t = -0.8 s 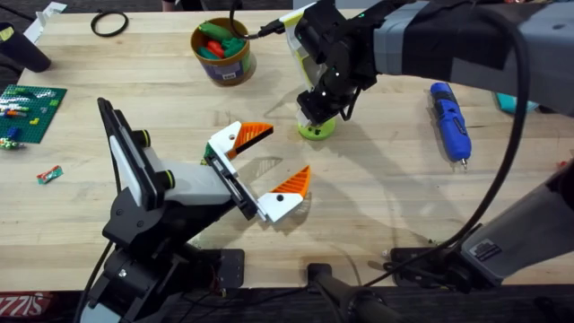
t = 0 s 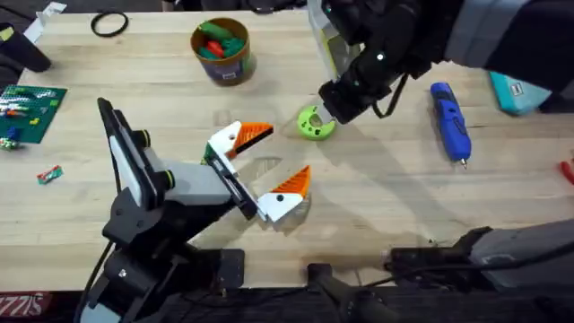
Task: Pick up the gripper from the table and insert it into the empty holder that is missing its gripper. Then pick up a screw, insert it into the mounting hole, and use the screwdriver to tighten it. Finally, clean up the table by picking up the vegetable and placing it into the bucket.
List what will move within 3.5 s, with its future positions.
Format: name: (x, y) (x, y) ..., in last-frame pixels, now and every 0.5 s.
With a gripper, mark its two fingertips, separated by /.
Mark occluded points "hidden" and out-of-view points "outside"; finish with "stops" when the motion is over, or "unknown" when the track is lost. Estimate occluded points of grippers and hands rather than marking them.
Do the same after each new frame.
right gripper: (323, 122)/(317, 112) (314, 132)/(309, 122) (306, 142)/(300, 131) (307, 141)/(302, 131) (308, 140)/(303, 130) (311, 130)/(305, 121) (313, 118)/(308, 110) (316, 109)/(310, 101)

